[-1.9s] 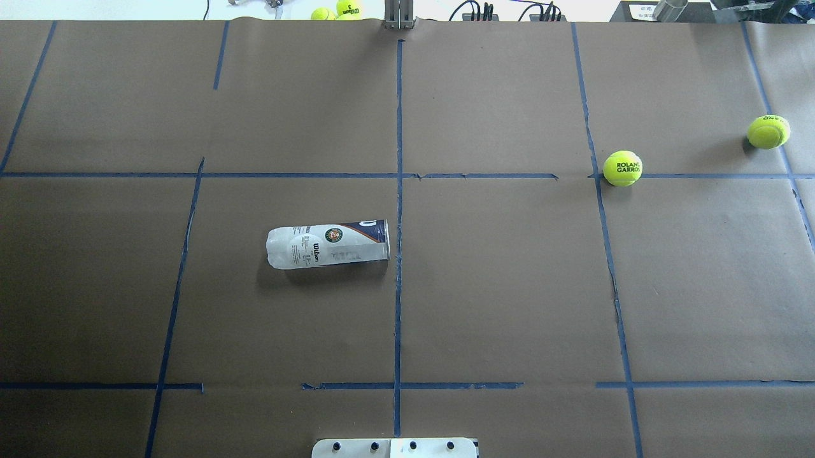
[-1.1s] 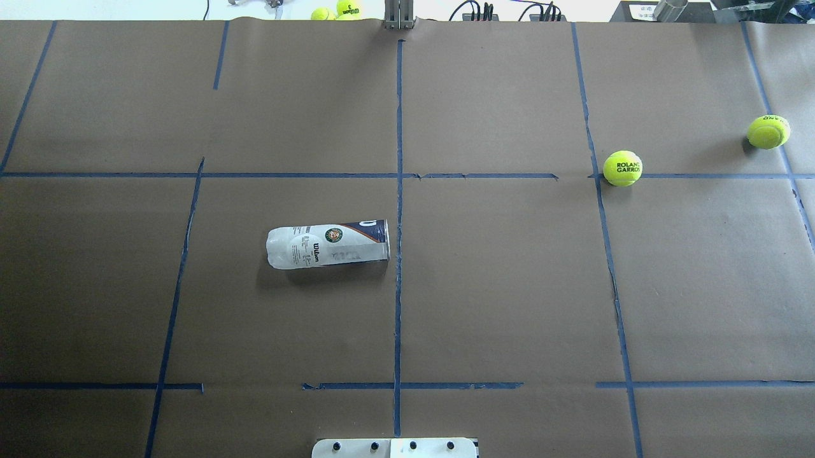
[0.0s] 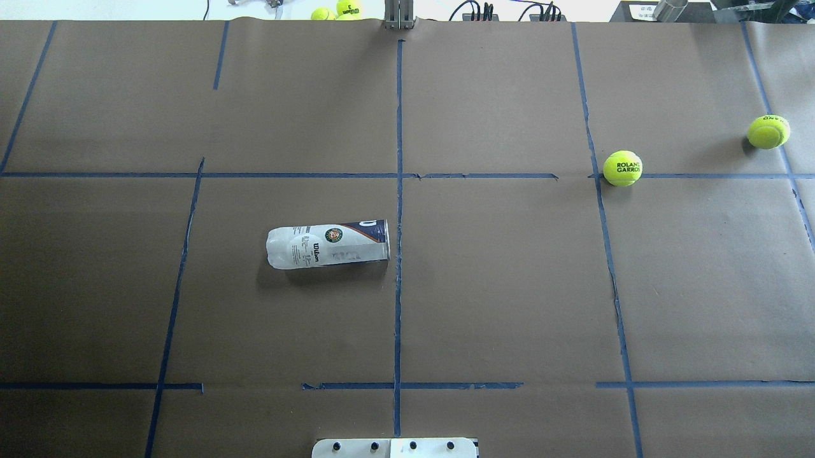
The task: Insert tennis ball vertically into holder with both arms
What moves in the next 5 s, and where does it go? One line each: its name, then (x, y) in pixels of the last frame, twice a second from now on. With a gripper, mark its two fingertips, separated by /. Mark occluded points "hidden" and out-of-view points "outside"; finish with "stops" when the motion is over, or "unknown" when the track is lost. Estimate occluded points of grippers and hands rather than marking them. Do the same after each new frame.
robot's left gripper: outside outside outside/(30, 173) (111, 148)/(144, 172) (220, 159)/(249, 195) (297, 177)/(321, 218) (346, 179)/(360, 226) (367, 182)/(379, 229) (377, 190)/(384, 238) (375, 210)/(377, 258) (371, 217)/(373, 264)

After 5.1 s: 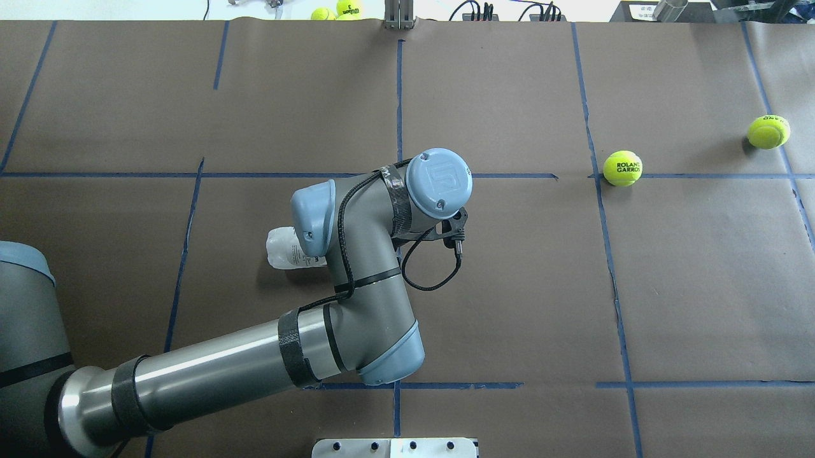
white tennis ball can: (329, 244) (329, 245) (329, 247) (329, 244) (341, 229) (367, 204) (392, 180) (389, 175) (393, 175) stops
robot's left gripper: (372, 218)/(374, 264) (370, 222)/(372, 268) (371, 225)/(372, 270) (367, 226)/(367, 260) (377, 213)/(378, 242) (406, 170)/(415, 200) (409, 136)/(429, 162) (389, 140)/(409, 164) (395, 138)/(416, 163) stops
robot's right gripper: outside outside outside outside outside outside outside (791, 162)/outside (708, 131)/(754, 125) (639, 121)/(685, 122) (614, 145)/(659, 143)

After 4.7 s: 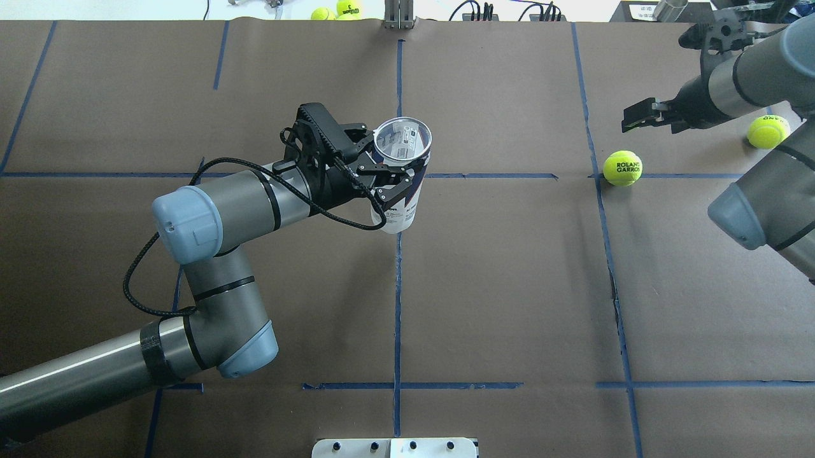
white tennis ball can: (400, 174) (397, 175) (397, 176) (397, 176) (397, 176) (397, 176) (397, 177) (399, 183) (402, 195) (398, 202) (395, 206)
Roland Garros tennis ball: (623, 168) (623, 168) (623, 168) (623, 168) (623, 168) (622, 166) (608, 150) (575, 124) (511, 114) (422, 146) (404, 155)
robot's left gripper: (400, 138)/(421, 164) (398, 139)/(419, 165) (397, 140)/(419, 165) (397, 140)/(419, 165) (397, 139)/(419, 165) (397, 139)/(419, 164) (396, 139)/(418, 165) (399, 146)/(420, 172) (401, 160)/(423, 184) (396, 166)/(418, 190) (392, 167)/(416, 194)
robot's right gripper: (624, 129)/(669, 129) (609, 157)/(654, 155) (604, 171)/(647, 167) (602, 174)/(646, 169) (603, 171)/(646, 164) (599, 175)/(642, 168) (601, 172)/(631, 166) (557, 134)/(589, 131) (484, 115)/(523, 122) (392, 140)/(436, 154) (354, 161)/(397, 173)

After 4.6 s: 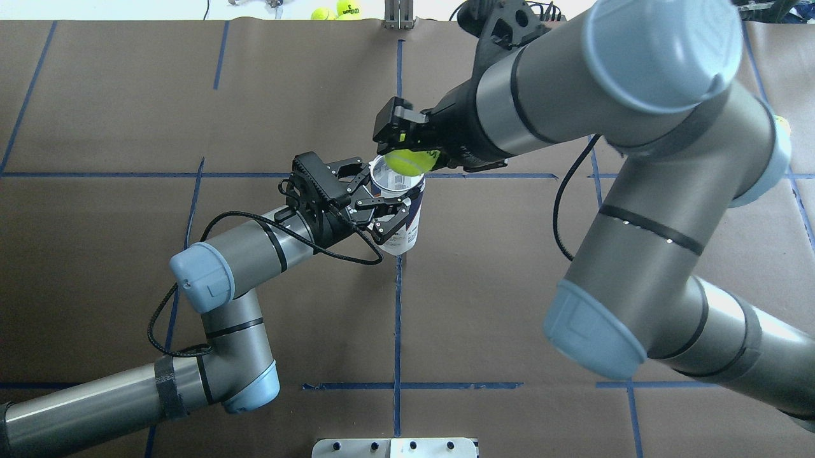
white tennis ball can: (397, 202) (395, 206) (392, 210) (390, 213) (391, 215) (393, 216) (393, 218) (393, 221) (395, 226) (397, 234) (399, 238)
Roland Garros tennis ball: (411, 150) (404, 156) (396, 162) (390, 168) (389, 176) (389, 184) (391, 195) (396, 226) (400, 251) stops
robot's left gripper: (395, 166)/(418, 190) (390, 167)/(415, 194) (384, 171)/(408, 198) (384, 173)/(412, 203) (386, 173)/(413, 204) (388, 178)/(415, 209) (388, 178)/(416, 209) (386, 180)/(415, 211) (389, 190)/(418, 222) (393, 202)/(422, 238) (395, 206)/(424, 241)
robot's right gripper: (385, 145)/(428, 159) (354, 161)/(398, 173) (364, 165)/(407, 177) (366, 165)/(409, 177) (366, 164)/(409, 176) (365, 164)/(408, 176) (358, 167)/(418, 183) (415, 152)/(475, 160) (537, 107)/(593, 100) (602, 110)/(654, 92) (674, 97)/(720, 77)

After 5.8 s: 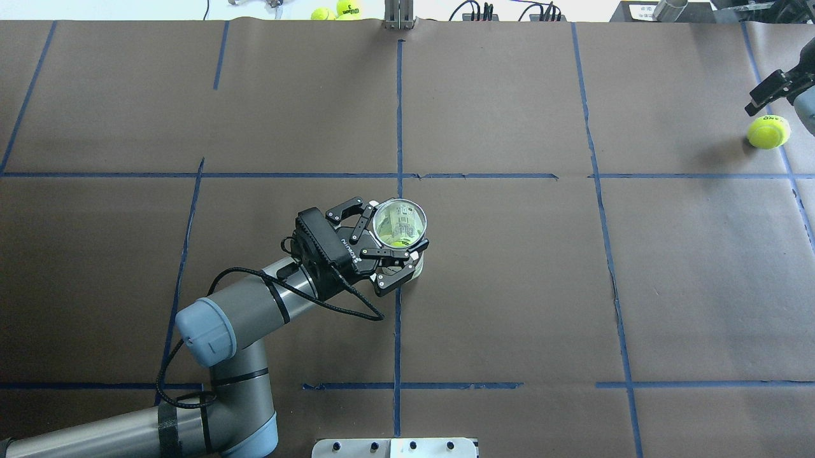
yellow tennis ball: (768, 131) (768, 131) (768, 131) (768, 131) (759, 131) (696, 127) (634, 124) (564, 133) (482, 165) (400, 197) (396, 220)
robot's right gripper: (748, 112)/(787, 102) (755, 124)/(794, 111) (748, 135)/(786, 120) (750, 136)/(789, 120) (748, 140)/(785, 123) (745, 138)/(771, 125) (676, 102)/(706, 94) (497, 140)/(538, 147) (386, 185)/(431, 194) (367, 198)/(411, 206) (368, 199)/(415, 207)

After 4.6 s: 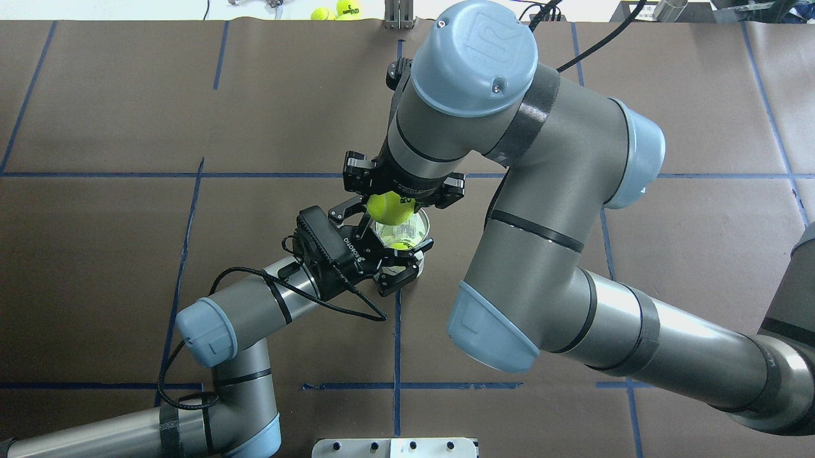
yellow tennis ball: (391, 201) (397, 222) (403, 243) stops
robot's left gripper: (400, 202)/(432, 240) (400, 202)/(432, 241) (401, 202)/(432, 240) (394, 188)/(431, 231) (393, 171)/(435, 215) (353, 137)/(399, 175) (294, 114)/(342, 141) (243, 104)/(289, 128) (145, 100)/(188, 119) (22, 102)/(65, 117) outside
robot's right gripper: (367, 198)/(411, 206) (367, 199)/(415, 208) (372, 201)/(434, 212) (404, 153)/(467, 167) (467, 103)/(528, 116) (568, 81)/(625, 81) (634, 71)/(688, 65) (702, 69)/(753, 58) (750, 75)/(796, 62) (790, 92)/outside outside

